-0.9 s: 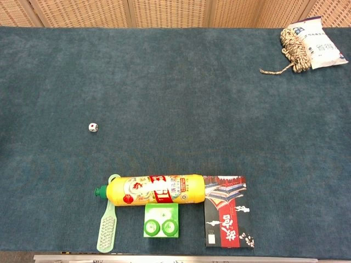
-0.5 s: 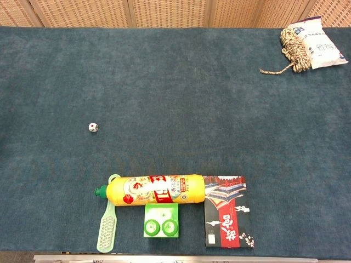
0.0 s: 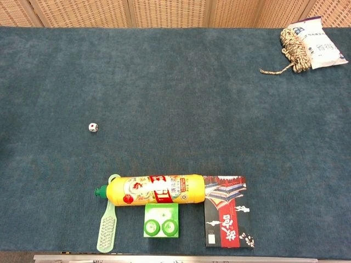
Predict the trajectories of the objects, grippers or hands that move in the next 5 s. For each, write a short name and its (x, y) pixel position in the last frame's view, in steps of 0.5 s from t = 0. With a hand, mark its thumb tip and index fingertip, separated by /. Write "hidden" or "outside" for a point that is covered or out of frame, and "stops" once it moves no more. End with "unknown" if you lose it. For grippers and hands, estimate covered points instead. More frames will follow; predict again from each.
silver robot hand: outside outside (19, 115)/(45, 121) (52, 119)/(74, 124) (63, 124)/(85, 128) (71, 126)/(91, 131) (73, 128)/(93, 132) (72, 130)/(92, 133) (71, 128)/(92, 131) (73, 124)/(94, 127) (74, 125)/(94, 128)

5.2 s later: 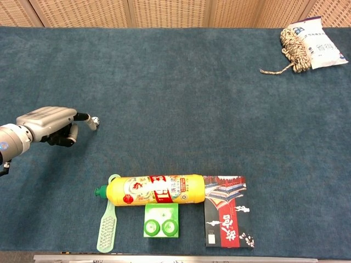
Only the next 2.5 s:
small white die: (95, 121) (95, 120) (96, 117) (97, 114) stops
silver robot hand: (75, 126)/(94, 129) (74, 121)/(94, 124) (74, 117)/(94, 118) (71, 110)/(92, 109) (39, 106)/(52, 77) outside

